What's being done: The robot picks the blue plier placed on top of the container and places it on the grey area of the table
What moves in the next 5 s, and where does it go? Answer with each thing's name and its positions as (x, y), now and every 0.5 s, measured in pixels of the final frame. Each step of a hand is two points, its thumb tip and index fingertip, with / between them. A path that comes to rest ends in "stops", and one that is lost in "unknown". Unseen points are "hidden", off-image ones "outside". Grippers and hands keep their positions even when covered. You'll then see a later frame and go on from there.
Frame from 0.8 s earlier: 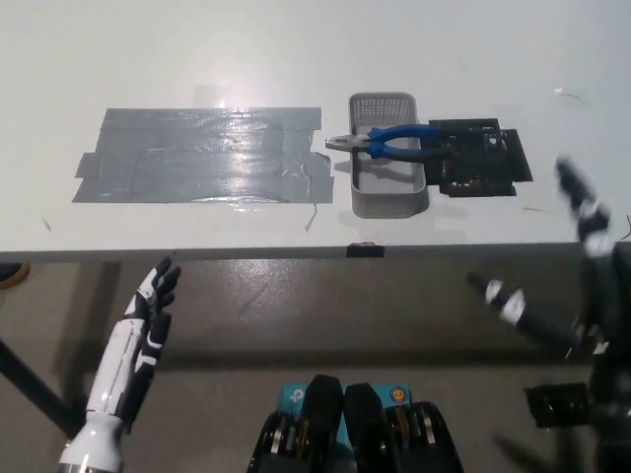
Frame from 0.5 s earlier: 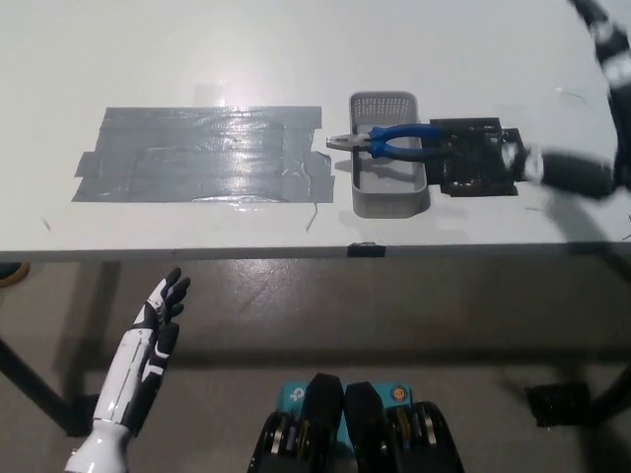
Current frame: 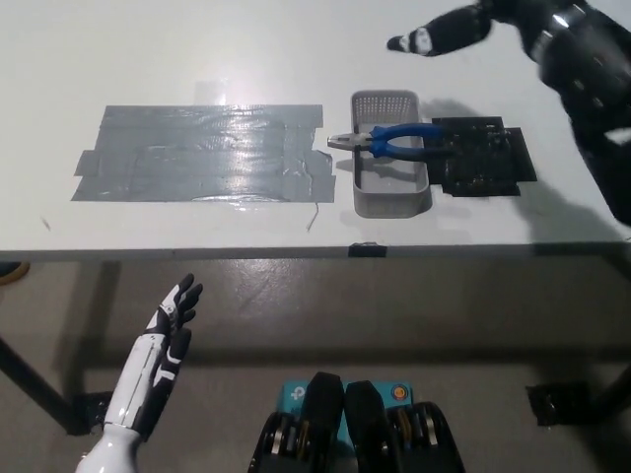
blue-handled pliers: (391, 142) (391, 142) (391, 142) (391, 142) (391, 142) (391, 142) (391, 142) (391, 142) (391, 142) (389, 139) (391, 126)
left robot hand: (186, 330)/(191, 275) (199, 339)/(205, 278) (203, 343)/(208, 278) (207, 347)/(212, 280) (211, 353)/(214, 284) (216, 356)/(218, 285) (217, 357)/(219, 284) (219, 358)/(221, 285) stops
right robot hand: (388, 44)/(434, 0) (397, 90)/(375, 0) (408, 122)/(379, 44) (415, 151)/(382, 82) (413, 163)/(384, 87) (403, 162)/(376, 85) (391, 164)/(365, 86) (395, 185)/(371, 110) (403, 189)/(376, 124) (391, 178)/(378, 120) (388, 157)/(383, 103)

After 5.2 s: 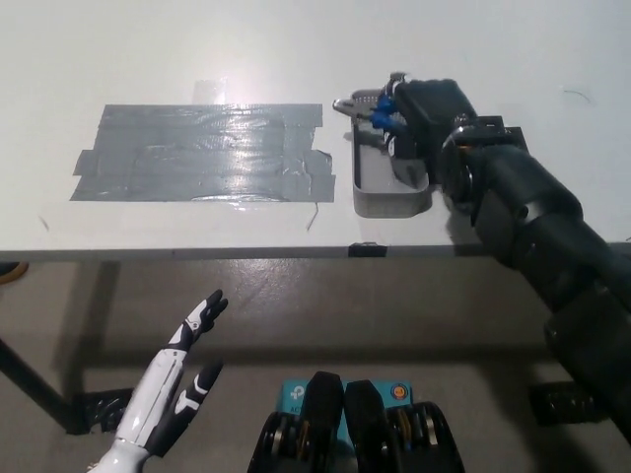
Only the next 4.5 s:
blue-handled pliers: (393, 117) (387, 18) (310, 24) (257, 86) (281, 181) (288, 171) stops
left robot hand: (220, 362)/(221, 291) (220, 364)/(220, 293) (228, 367)/(229, 295) (243, 372)/(246, 301) (255, 374)/(258, 304) (256, 370)/(259, 300) (251, 366)/(254, 298) (247, 367)/(249, 303) (231, 360)/(232, 301) (209, 349)/(210, 291)
right robot hand: (389, 146)/(385, 94) (384, 46)/(386, 0) (306, 47)/(300, 5) (252, 99)/(236, 35) (276, 141)/(262, 64) (280, 42)/(298, 11) (361, 4)/(416, 0) (445, 132)/(494, 43) (474, 289)/(527, 160) (474, 369)/(546, 239)

